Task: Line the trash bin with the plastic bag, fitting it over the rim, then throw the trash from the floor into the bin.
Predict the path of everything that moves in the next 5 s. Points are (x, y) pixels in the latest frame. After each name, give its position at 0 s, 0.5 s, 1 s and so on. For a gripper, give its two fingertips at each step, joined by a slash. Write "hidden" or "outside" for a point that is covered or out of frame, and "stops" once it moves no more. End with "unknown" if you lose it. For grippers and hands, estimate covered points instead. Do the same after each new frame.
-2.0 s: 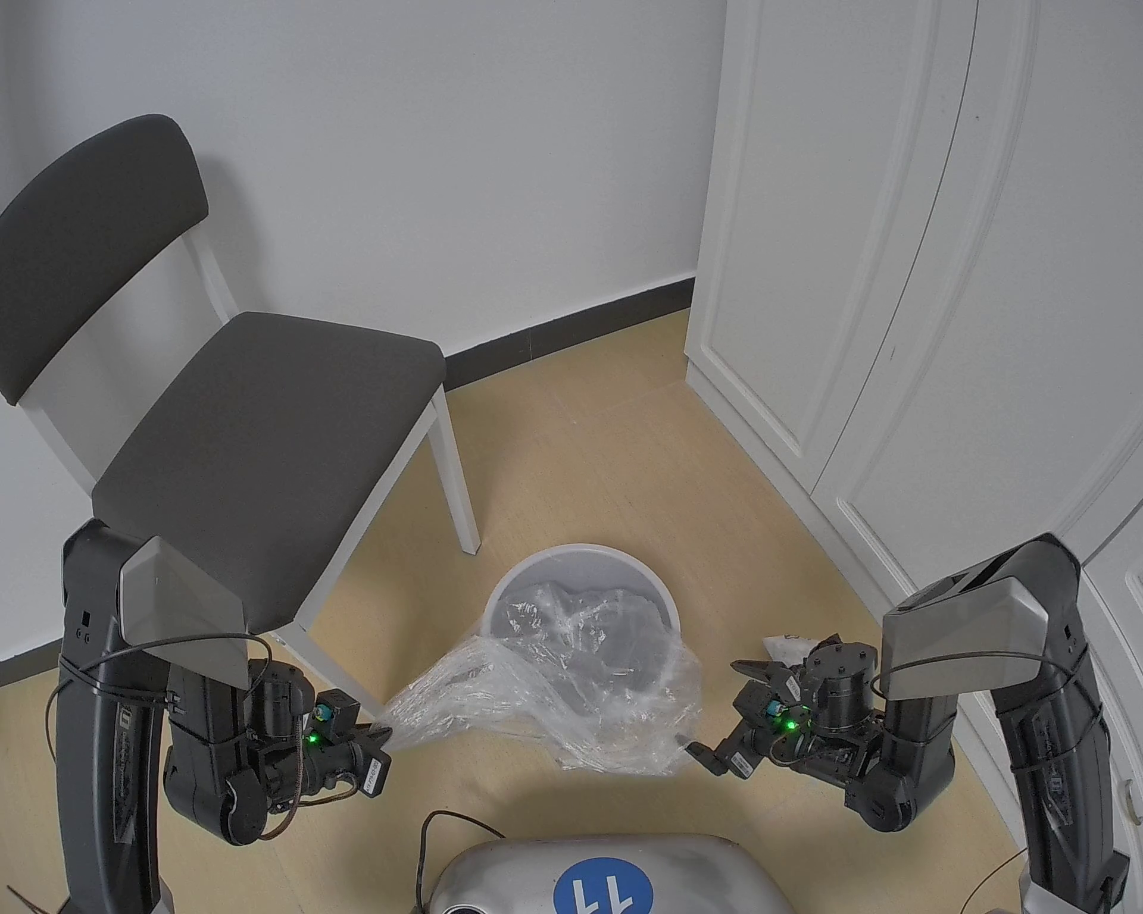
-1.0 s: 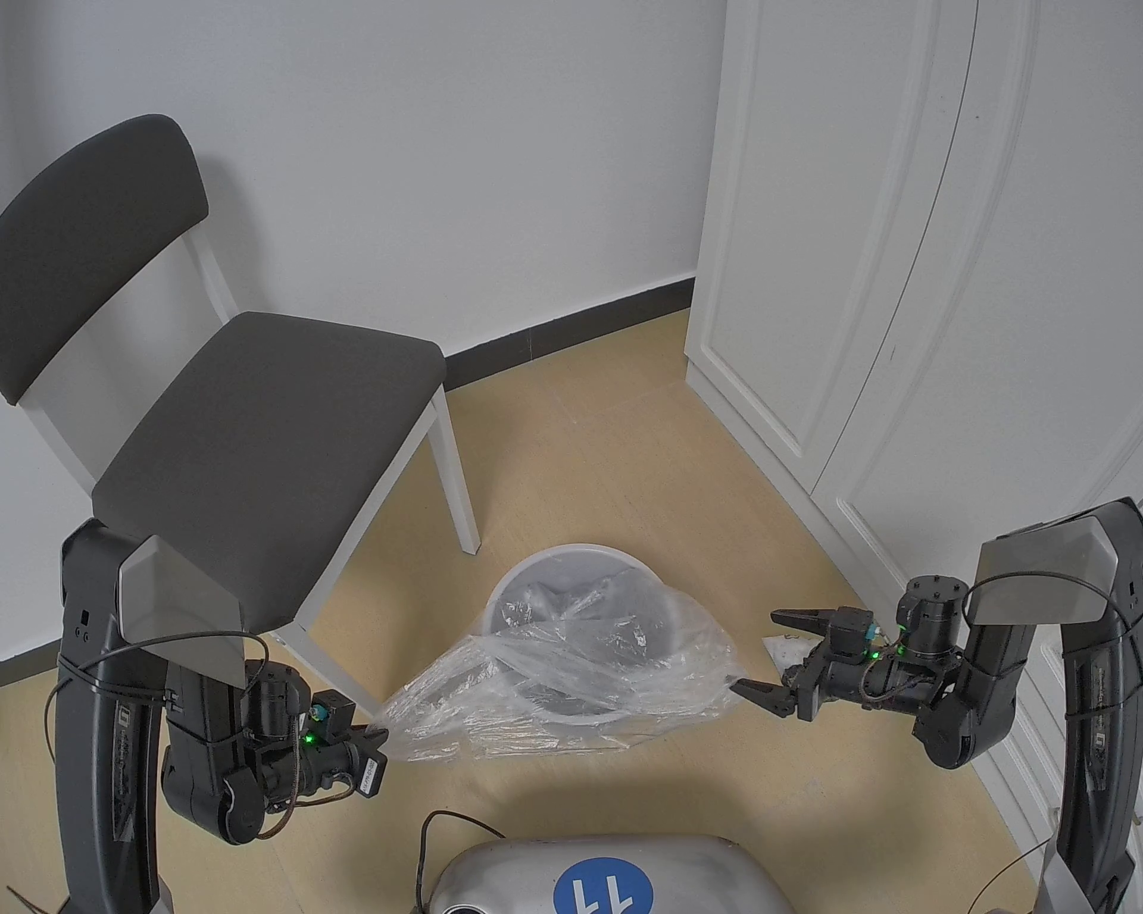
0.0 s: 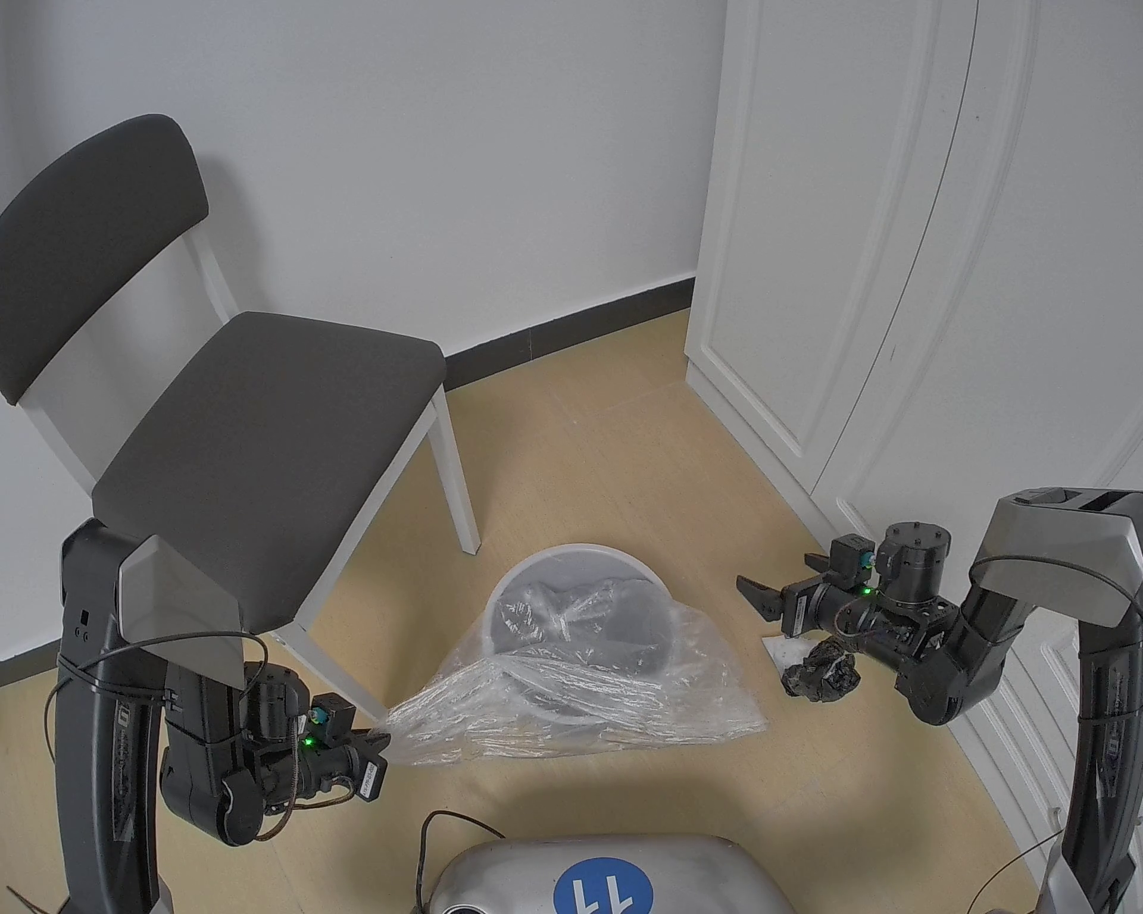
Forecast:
clear plastic bag: (579, 680) (579, 680) (576, 680) (572, 681) (570, 681) (571, 680) (571, 678) (568, 677) (567, 671) (570, 656) (572, 643)
robot's left gripper: (383, 736)/(387, 739) (385, 737)/(388, 739) (385, 732)/(389, 735) (383, 729)/(387, 731) (383, 729)/(387, 732) (384, 731)/(388, 733) (385, 731)/(389, 734) (386, 729)/(390, 732) (387, 728)/(391, 730) (402, 697)/(406, 698) (411, 679)/(415, 680)
robot's right gripper: (743, 580)/(807, 559) (700, 607)/(776, 579) (673, 621)/(747, 595) (631, 619)/(704, 599) (636, 624)/(708, 604) (624, 640)/(704, 597) (617, 740)/(685, 680) (612, 710)/(679, 659) (653, 655)/(657, 652) (664, 547)/(668, 546) (667, 526)/(671, 526)

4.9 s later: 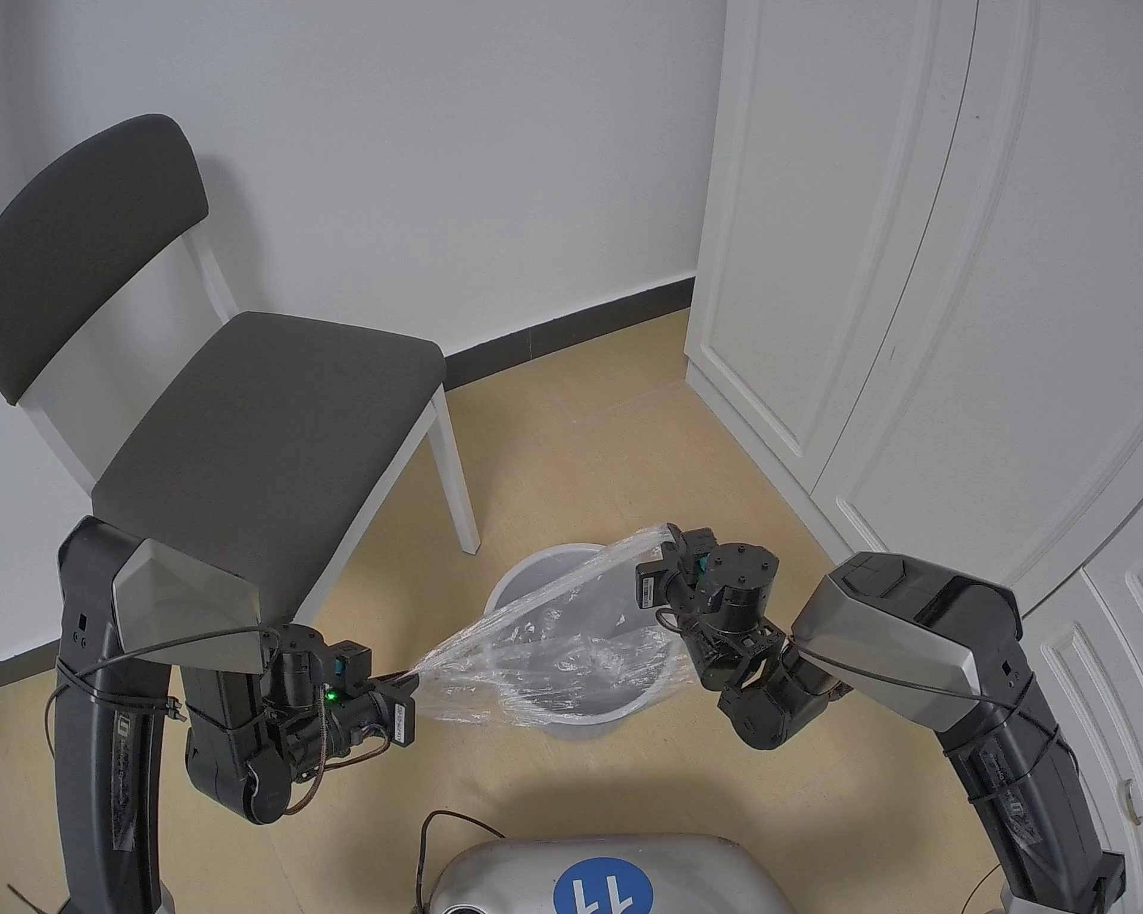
clear plastic bag: (571, 644) (573, 639) (575, 634) (577, 630) (579, 630) (580, 630) (580, 627) (579, 623) stops
robot's left gripper: (410, 678)/(414, 680) (416, 681)/(420, 683) (433, 680)/(437, 681) (408, 673)/(475, 699) (463, 641)/(549, 693) (493, 609)/(579, 661) (475, 594)/(555, 642) (436, 551)/(514, 585) (399, 531)/(475, 557) (391, 534)/(465, 553) (399, 528)/(471, 543)
robot's right gripper: (666, 528)/(670, 527) (657, 508)/(661, 507) (651, 479)/(669, 479) (622, 528)/(698, 523) (625, 554)/(703, 538) (644, 580)/(723, 555) (662, 588)/(738, 562) (682, 549)/(756, 533) (678, 524)/(752, 518) (668, 523)/(740, 522) (671, 528)/(740, 528)

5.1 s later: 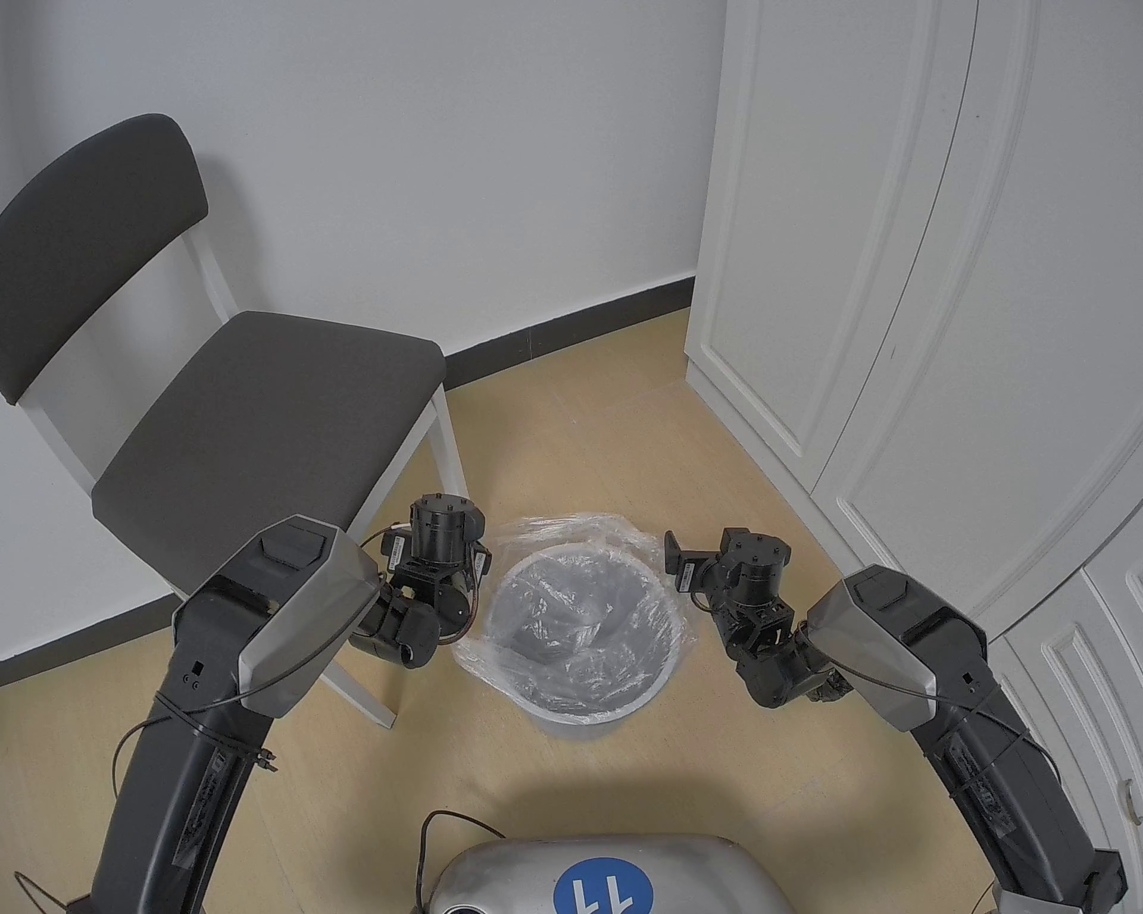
clear plastic bag: (573, 619) (573, 626) (573, 632) (572, 634) (574, 634) (578, 631) (592, 616) (599, 607) stops
round gray trash bin: (580, 641) (580, 641) (580, 641) (580, 641) (580, 641) (580, 641) (594, 627) (602, 618) stops
robot's left gripper: (399, 528)/(469, 542) (386, 579)/(454, 601) (384, 567)/(458, 587) (383, 649)/(461, 683) (400, 669)/(469, 717) (412, 645)/(477, 690) (429, 614)/(493, 654) (419, 604)/(483, 641) (399, 611)/(469, 645) (408, 566)/(478, 596) (422, 583)/(486, 615)
robot's right gripper: (672, 534)/(740, 535) (684, 566)/(751, 565) (698, 550)/(769, 539) (740, 547)/(807, 535) (773, 516)/(839, 508) (783, 501)/(849, 495) (783, 499)/(849, 493) (782, 508)/(848, 501) (779, 530)/(842, 531) (778, 532)/(840, 533) (774, 541)/(836, 543)

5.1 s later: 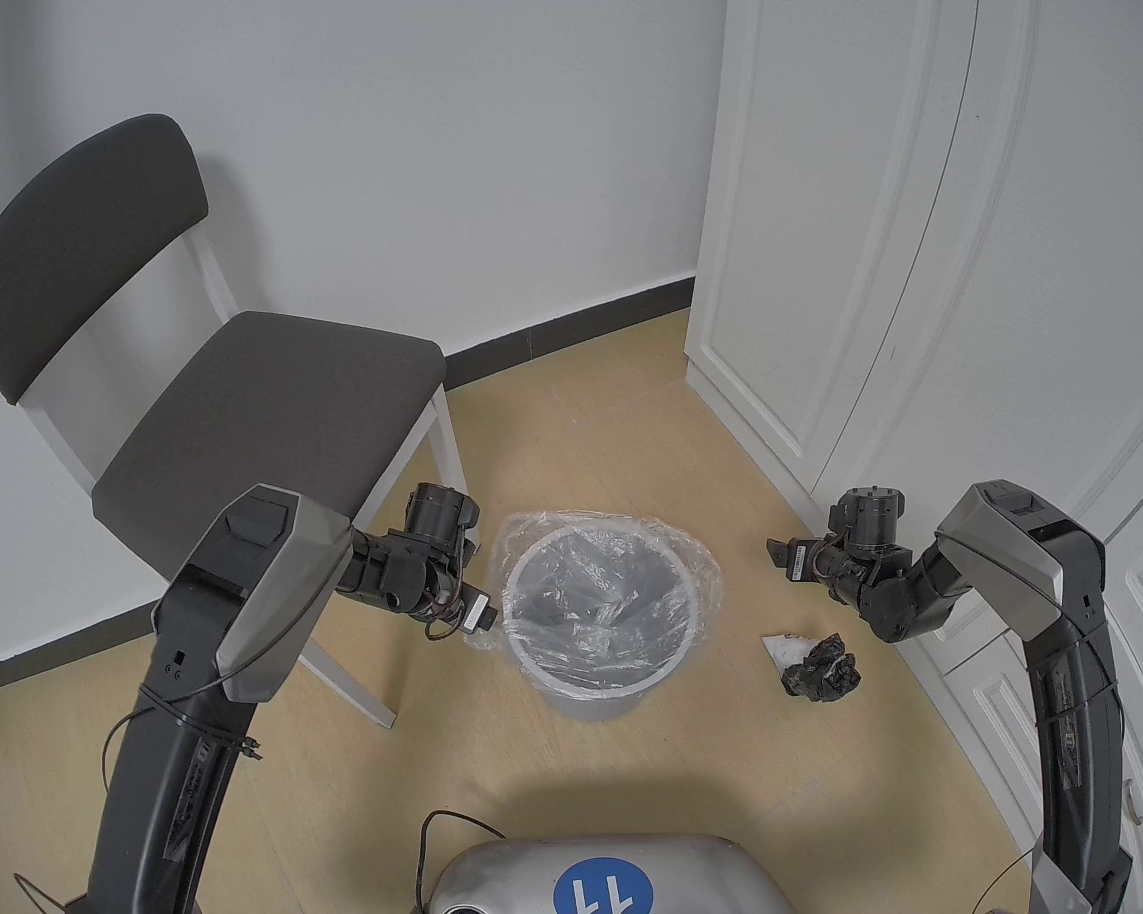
robot's left gripper: (424, 584)/(487, 616) (427, 597)/(485, 631) (413, 613)/(478, 639) (391, 617)/(462, 645) (392, 590)/(470, 622) (448, 594)/(529, 648) (488, 610)/(567, 668) (481, 619)/(565, 675) (436, 646)/(531, 698) (380, 613)/(485, 660) (351, 587)/(461, 641)
robot's right gripper: (773, 542)/(835, 543) (761, 554)/(824, 553) (741, 572)/(805, 569) (711, 591)/(775, 585) (711, 584)/(773, 581) (708, 603)/(768, 600) (710, 614)/(771, 613) (741, 614)/(801, 591) (701, 606)/(767, 567) (629, 621)/(697, 571) (582, 661)/(648, 614)

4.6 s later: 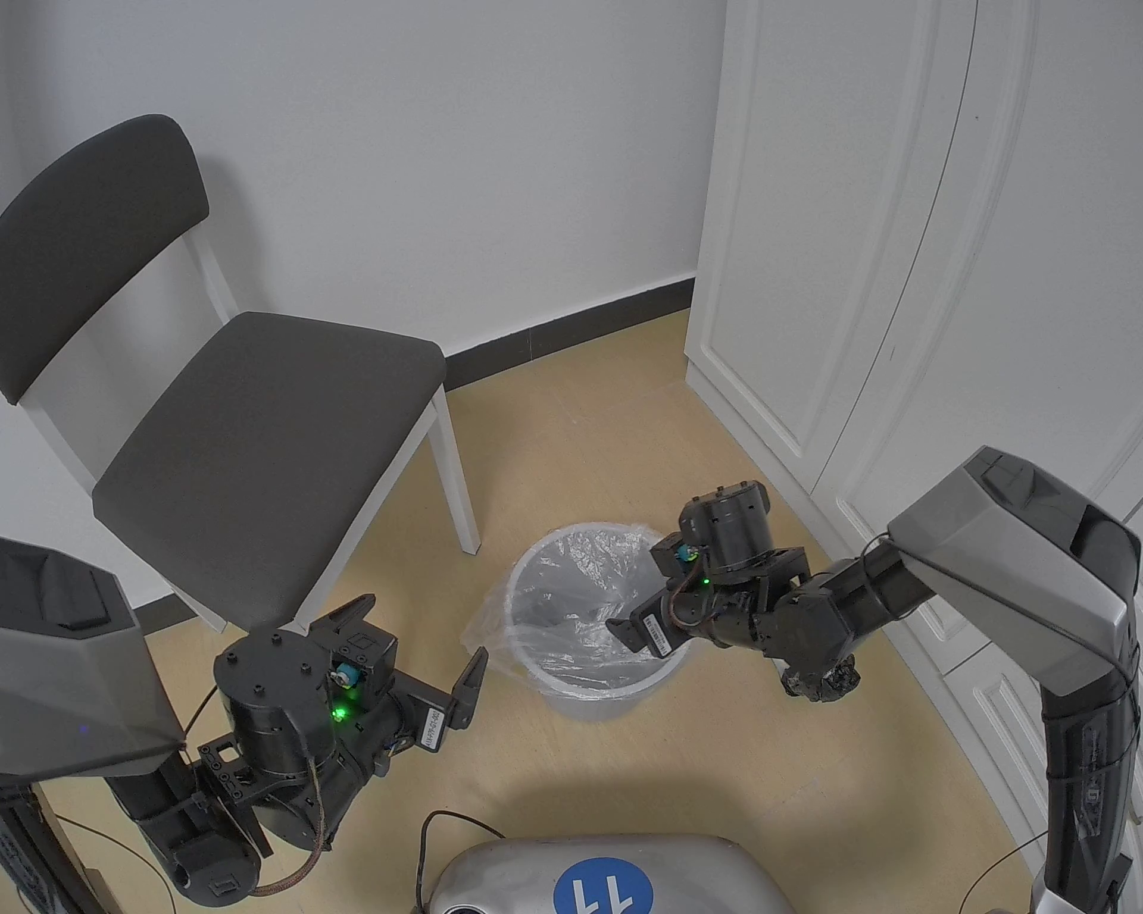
clear plastic bag: (598, 612) (598, 612) (598, 612) (598, 612) (600, 615) (602, 623) (606, 629) stops
robot's left gripper: (371, 603)/(478, 653) (350, 588)/(460, 642) (350, 590)/(460, 646) (353, 594)/(462, 650) (356, 595)/(464, 650) (360, 596)/(469, 653) (368, 599)/(477, 656) stops
robot's right gripper: (613, 623)/(681, 572) (578, 667)/(644, 623) (562, 666)/(629, 632) (568, 662)/(620, 641) (597, 653)/(600, 651) (586, 694)/(590, 692) (599, 739)/(604, 737) (570, 756)/(640, 716) (617, 692)/(694, 663) (661, 647)/(735, 627) (696, 647)/(768, 624)

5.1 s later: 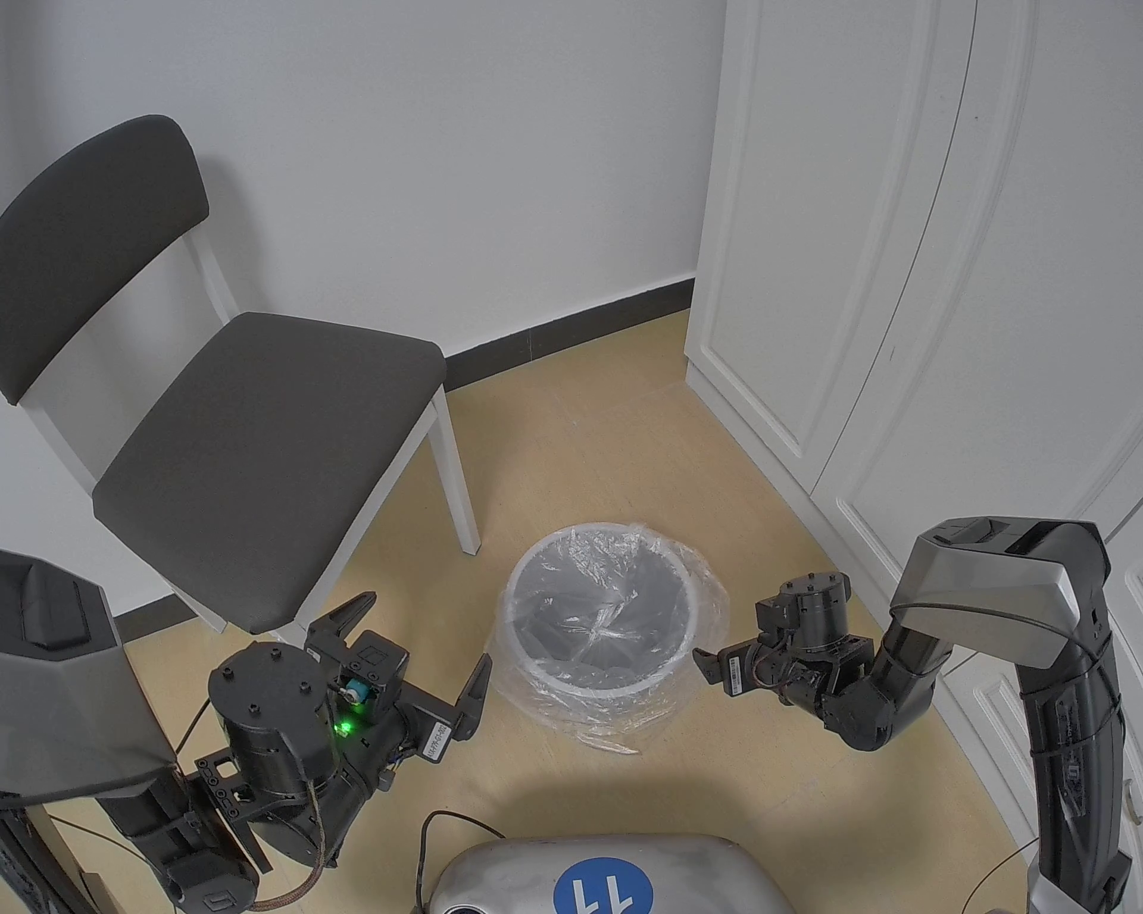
robot's left gripper: (372, 601)/(481, 658) (378, 608)/(487, 667) (385, 614)/(492, 673) (384, 614)/(491, 674) (385, 614)/(492, 674) (385, 614)/(492, 673) (386, 617)/(492, 676) (392, 629)/(498, 686) (397, 638)/(501, 695) (409, 642)/(513, 699) (410, 644)/(513, 700)
robot's right gripper: (699, 651)/(770, 627) (694, 673)/(764, 646) (713, 660)/(780, 634) (742, 597)/(810, 582) (732, 537)/(797, 547) (711, 586)/(771, 603) (695, 602)/(756, 618) (713, 599)/(773, 617) (720, 588)/(785, 598) (735, 586)/(798, 596) (757, 600)/(818, 614)

